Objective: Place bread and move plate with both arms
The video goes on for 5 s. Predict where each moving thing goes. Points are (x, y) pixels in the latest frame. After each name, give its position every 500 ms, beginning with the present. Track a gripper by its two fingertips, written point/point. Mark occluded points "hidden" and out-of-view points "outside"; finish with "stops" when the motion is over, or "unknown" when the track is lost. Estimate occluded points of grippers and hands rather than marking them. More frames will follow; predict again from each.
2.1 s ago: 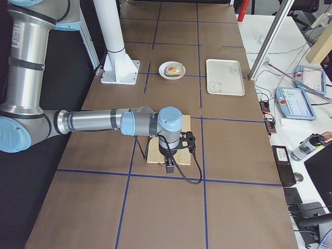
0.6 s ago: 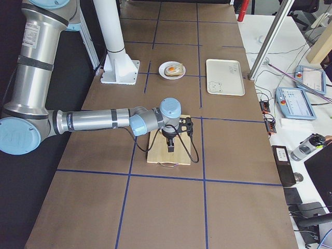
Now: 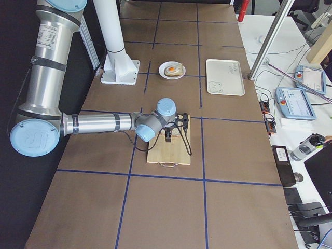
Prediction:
plain bread slice: (173, 131) (173, 131) (173, 131) (173, 131) (173, 131) (173, 130) (173, 130) (173, 122) (173, 115) (173, 105) (173, 92)
robot's right gripper: (169, 125)/(169, 139) (169, 127)/(168, 140) (171, 127)/(169, 139) (170, 130)/(169, 140) (170, 132)/(169, 139) (170, 132)/(169, 137) (169, 134)/(169, 136) (169, 133)/(169, 134) (170, 125)/(170, 125) (177, 104)/(177, 105) (178, 77)/(179, 77)

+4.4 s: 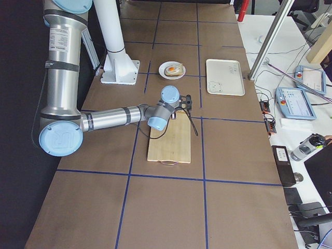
plain bread slice: (173, 109) (173, 96) (174, 82) (174, 69) stops
robot's left gripper: outside outside outside outside outside outside outside outside (185, 7)/(184, 9) (183, 28)/(184, 30) (179, 42)/(182, 43)
robot's right gripper: (174, 112)/(174, 112) (179, 84)/(179, 85) (176, 68)/(176, 69) (175, 68)/(175, 69) (174, 70)/(174, 70) (173, 70)/(173, 71) (173, 70)/(173, 71) (175, 67)/(175, 75) (179, 73)/(179, 85) (186, 84)/(185, 97) (191, 95)/(191, 109)

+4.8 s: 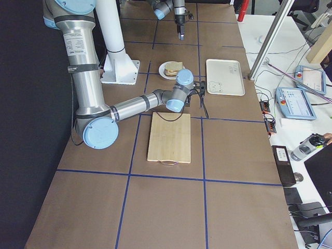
plain bread slice: (174, 66) (174, 66) (174, 66) (174, 66) (174, 66) (174, 66) (175, 66) (175, 65) (175, 65) (189, 66) (204, 67)
white round plate: (172, 70) (172, 70) (172, 70) (172, 70) (172, 70) (172, 70) (172, 70) (173, 69) (173, 69) (186, 70) (202, 72)
toast with fried egg: (174, 70) (174, 70) (174, 70) (174, 70) (174, 70) (174, 70) (174, 70) (174, 69) (175, 69) (188, 70) (204, 71)
robot's left gripper: (180, 38)/(182, 39) (179, 47)/(182, 46) (178, 54)/(181, 52) (177, 59)/(178, 56) (175, 62)/(176, 60) (173, 64)/(174, 62) (172, 65)/(172, 64) (171, 66)/(172, 65) (171, 64)/(172, 63) (183, 58)/(183, 58) (203, 61)/(203, 61)
robot's right gripper: (189, 90)/(188, 104) (191, 100)/(191, 114) (189, 101)/(190, 116) (188, 101)/(189, 116) (188, 101)/(189, 116) (187, 101)/(188, 116) (186, 101)/(187, 115) (186, 101)/(187, 115) (186, 101)/(187, 115) (186, 101)/(186, 116) (183, 102)/(183, 117)

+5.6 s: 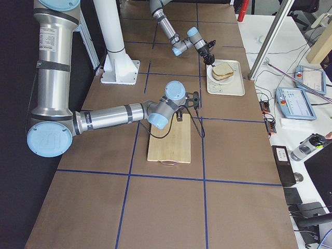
robot's left gripper: (214, 68)/(215, 68) (216, 70)/(216, 70) (216, 70)/(218, 69) (216, 68)/(219, 67) (217, 60)/(220, 58) (214, 48)/(217, 47) (210, 26)/(210, 29) (203, 6)/(201, 10) outside outside outside
robot's right gripper: (180, 102)/(181, 117) (180, 103)/(180, 118) (180, 103)/(180, 118) (180, 104)/(180, 119) (180, 104)/(180, 119) (185, 109)/(185, 124) (184, 125)/(184, 140) (176, 146)/(179, 162) (171, 155)/(173, 172) stops

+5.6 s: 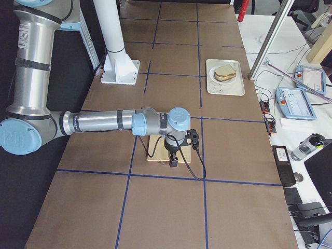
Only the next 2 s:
robot's right gripper: (169, 147)/(172, 164) (173, 146)/(176, 163) (174, 150)/(176, 167) (170, 153)/(171, 171) (171, 153)/(172, 170)

